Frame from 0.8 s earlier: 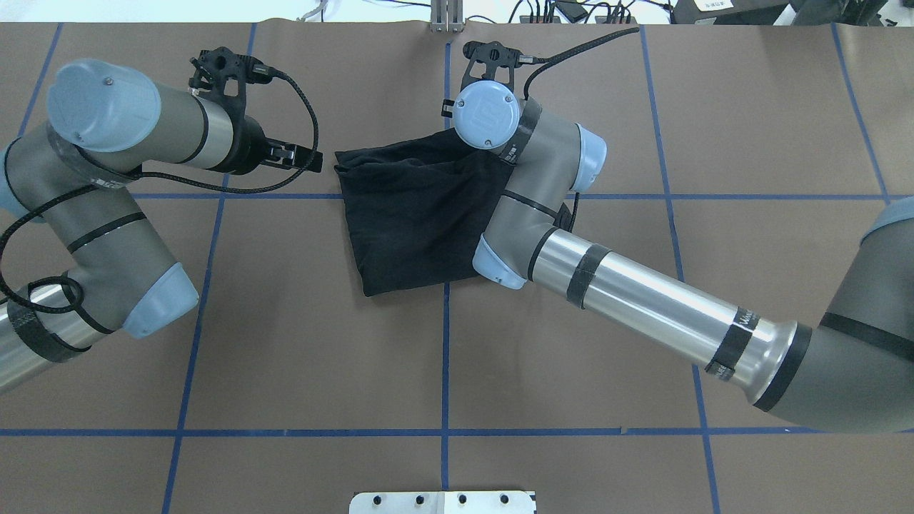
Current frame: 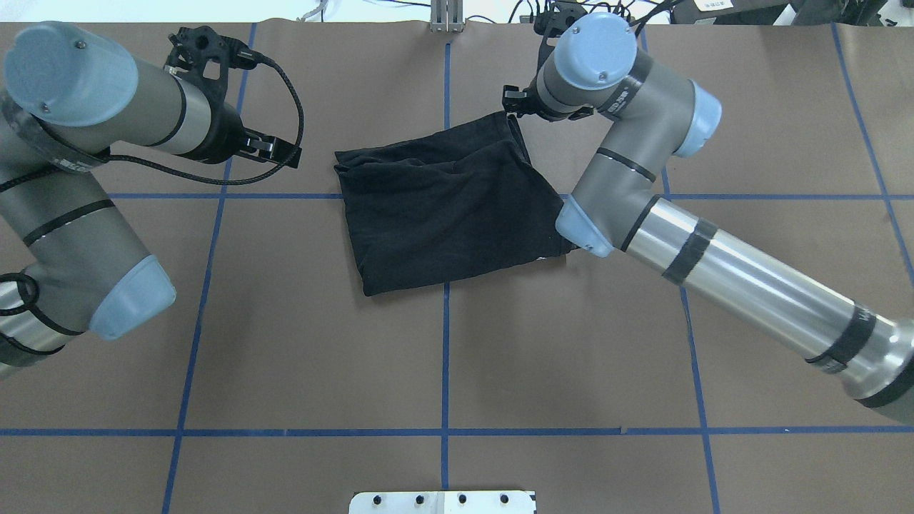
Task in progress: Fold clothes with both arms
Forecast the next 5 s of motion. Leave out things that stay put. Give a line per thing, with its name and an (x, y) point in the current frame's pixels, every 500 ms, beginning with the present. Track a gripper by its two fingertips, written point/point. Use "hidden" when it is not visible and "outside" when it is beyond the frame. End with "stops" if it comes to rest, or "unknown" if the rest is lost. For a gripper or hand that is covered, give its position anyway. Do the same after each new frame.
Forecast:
robot's left gripper: (237, 145)/(292, 160) (109, 114)/(170, 143) outside/(7, 157) outside outside outside outside stops
robot's right gripper: (525, 113)/(552, 115) (658, 129)/(715, 125) (839, 159)/(895, 148) outside outside outside outside outside stops

